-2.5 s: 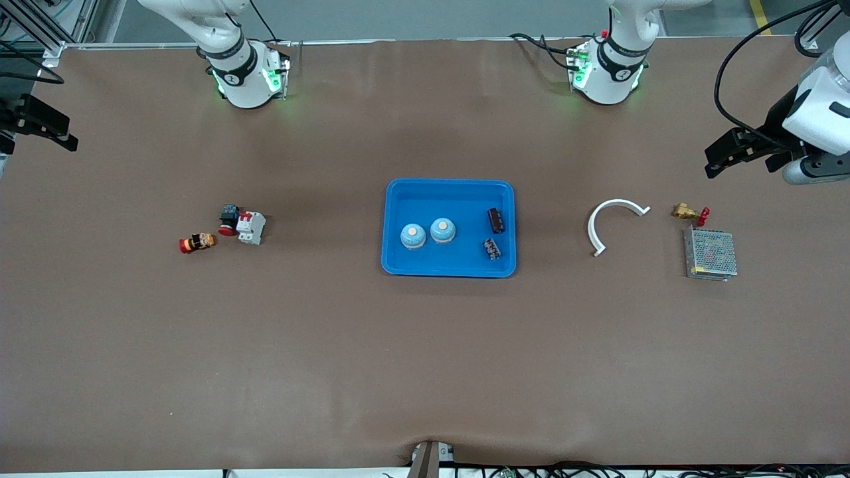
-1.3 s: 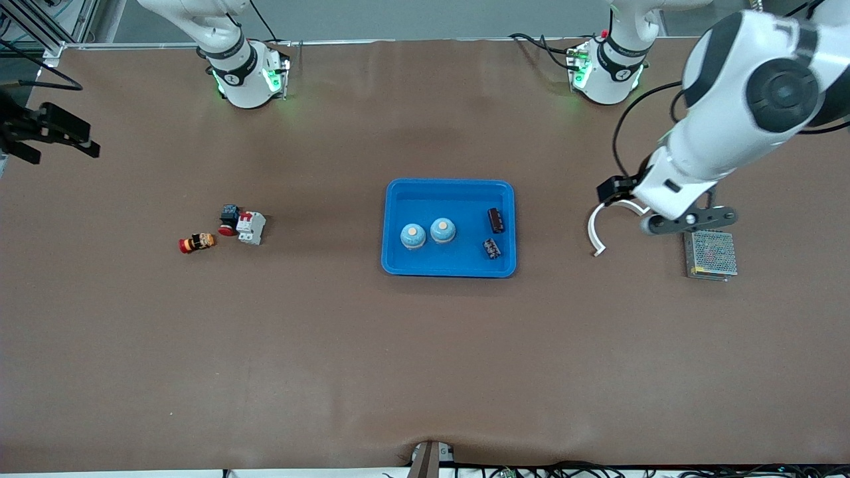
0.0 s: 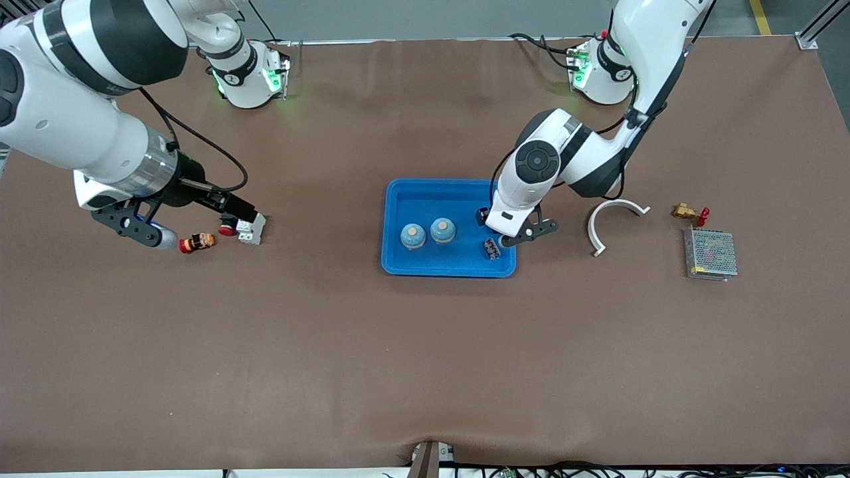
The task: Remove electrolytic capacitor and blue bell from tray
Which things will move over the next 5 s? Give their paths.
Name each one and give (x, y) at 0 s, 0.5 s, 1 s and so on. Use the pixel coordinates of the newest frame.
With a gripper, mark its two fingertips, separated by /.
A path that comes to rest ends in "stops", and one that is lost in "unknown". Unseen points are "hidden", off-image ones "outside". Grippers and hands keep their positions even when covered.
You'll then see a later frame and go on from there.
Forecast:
robot's left gripper: (487, 222)/(516, 212) (482, 223)/(507, 215) (481, 221)/(503, 214) (483, 219)/(500, 214) (487, 218)/(498, 214) (499, 215)/(511, 211) (544, 236)/(558, 232) (610, 253)/(624, 250) (639, 253)/(652, 250) (645, 247)/(658, 244) (646, 247)/(658, 243)
robot's right gripper: (215, 200)/(255, 217) (279, 202)/(315, 224) (354, 206)/(383, 234) (373, 222)/(395, 253) (392, 224)/(414, 252) (393, 230)/(414, 255) (397, 225)/(419, 249) (399, 223)/(421, 246) (400, 224)/(422, 247) stops

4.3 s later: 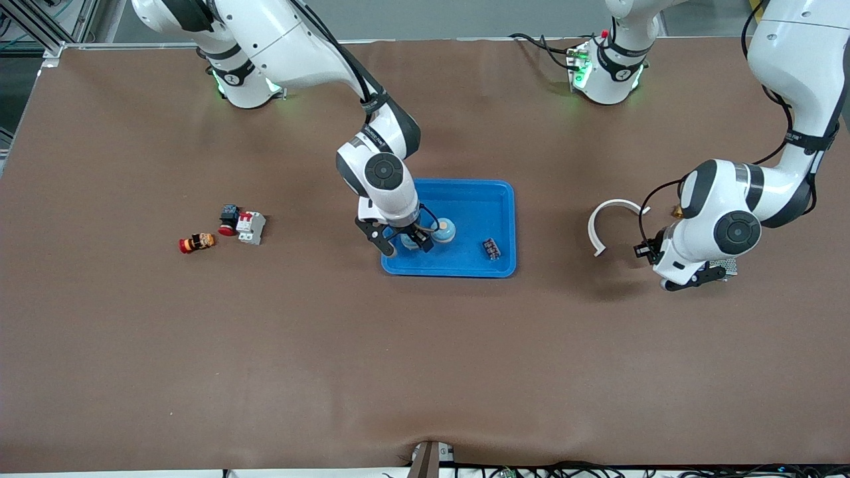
light blue bell: (413, 236) (413, 236) (410, 237) (408, 238) (372, 242) (300, 248) (231, 255) (218, 272) (207, 287) (208, 291) (208, 296)
robot's left gripper: (643, 248)/(655, 245) (646, 247)/(658, 244) (640, 248)/(663, 242) (632, 253)/(669, 244) (597, 252)/(635, 244) (541, 253)/(571, 242) (490, 249)/(516, 237) (479, 252)/(502, 240) (478, 252)/(498, 241) stops
robot's right gripper: (401, 224)/(423, 246) (403, 225)/(424, 245) (406, 228)/(422, 244) (406, 231)/(423, 246) (375, 225)/(397, 240) (283, 233)/(311, 240) (217, 250)/(246, 251) (196, 269)/(224, 268) (191, 288)/(218, 286) (188, 294)/(213, 291) (197, 295)/(221, 292)

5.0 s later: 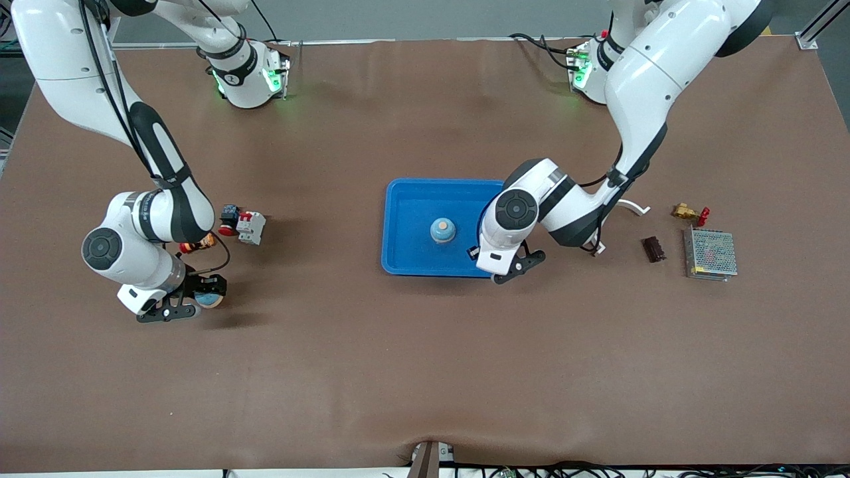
robot's left gripper: (484, 252)/(494, 246) (519, 265)/(530, 259) (595, 272)/(607, 267) (635, 262)/(647, 258) (626, 257)/(638, 254) (618, 258)/(630, 256) (612, 260)/(634, 255) (620, 270)/(655, 262) (645, 272)/(686, 261) (679, 262)/(727, 249) (695, 223)/(746, 209)
robot's right gripper: (197, 296)/(221, 292) (197, 298)/(223, 295) (185, 303)/(220, 297) (187, 292)/(226, 290) (282, 260)/(319, 269) (349, 240)/(384, 252) (394, 232)/(428, 243) (420, 228)/(453, 235) (424, 228)/(456, 235) stops

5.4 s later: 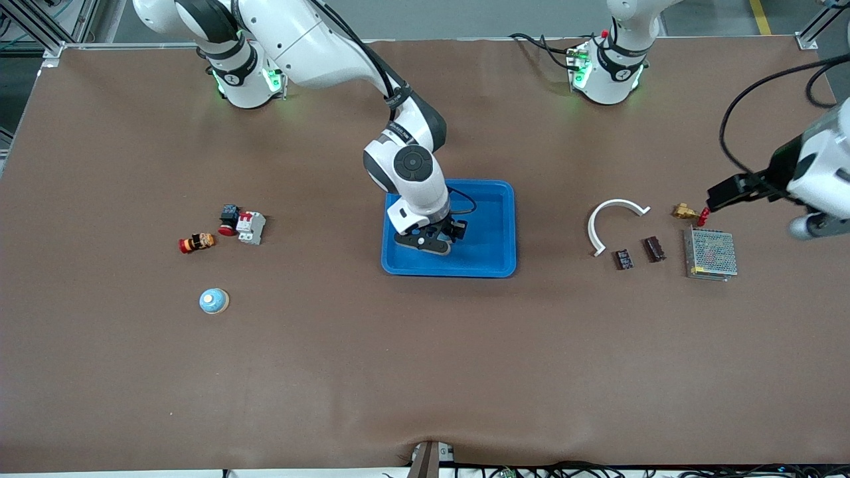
light blue bell: (442, 231) (378, 243) (316, 257) (268, 282) (224, 307) (239, 312) (242, 311) stops
robot's left gripper: (713, 206)/(767, 196) (717, 158)/(771, 147) (726, 148)/(779, 137) (712, 146)/(766, 137) (704, 146)/(759, 137) stops
robot's right gripper: (433, 234)/(453, 238) (383, 244)/(407, 247) (304, 268)/(329, 267) (250, 294)/(274, 288) (212, 318)/(234, 309) (228, 323)/(250, 314) (231, 323)/(252, 315) (219, 327)/(253, 314) (170, 283)/(212, 270) (91, 206)/(142, 198) (29, 162)/(84, 159)

